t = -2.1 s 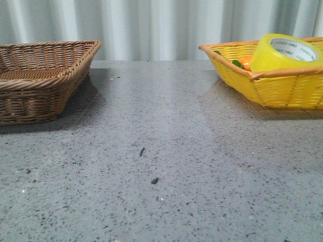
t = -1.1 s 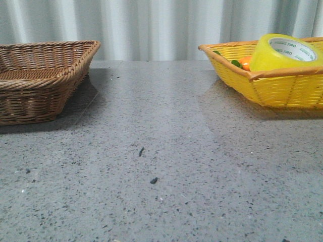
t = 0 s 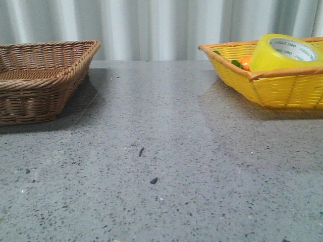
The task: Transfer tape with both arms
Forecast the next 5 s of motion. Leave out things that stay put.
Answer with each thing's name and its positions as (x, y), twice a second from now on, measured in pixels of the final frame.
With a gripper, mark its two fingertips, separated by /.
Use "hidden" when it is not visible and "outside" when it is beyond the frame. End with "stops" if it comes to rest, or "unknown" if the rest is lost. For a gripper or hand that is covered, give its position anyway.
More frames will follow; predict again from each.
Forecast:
yellow tape roll: (286, 57) (286, 57) (286, 57) (286, 57) (286, 57) (287, 56) (291, 48) hidden (167, 72) (163, 78) (159, 84)
right black gripper: outside outside outside outside outside (259, 50)/(288, 53) (259, 46)/(281, 41) outside (136, 68)/(154, 61) outside outside

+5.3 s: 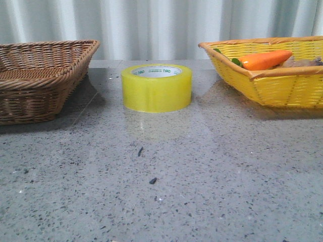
yellow tape roll: (157, 88) (157, 88) (158, 85) (158, 81) hidden hidden (12, 73) (13, 74) stops
left black gripper: outside (122, 56)/(158, 49) (124, 67)/(151, 62) (127, 78)/(144, 74) outside outside (0, 64)/(5, 59) outside outside outside outside

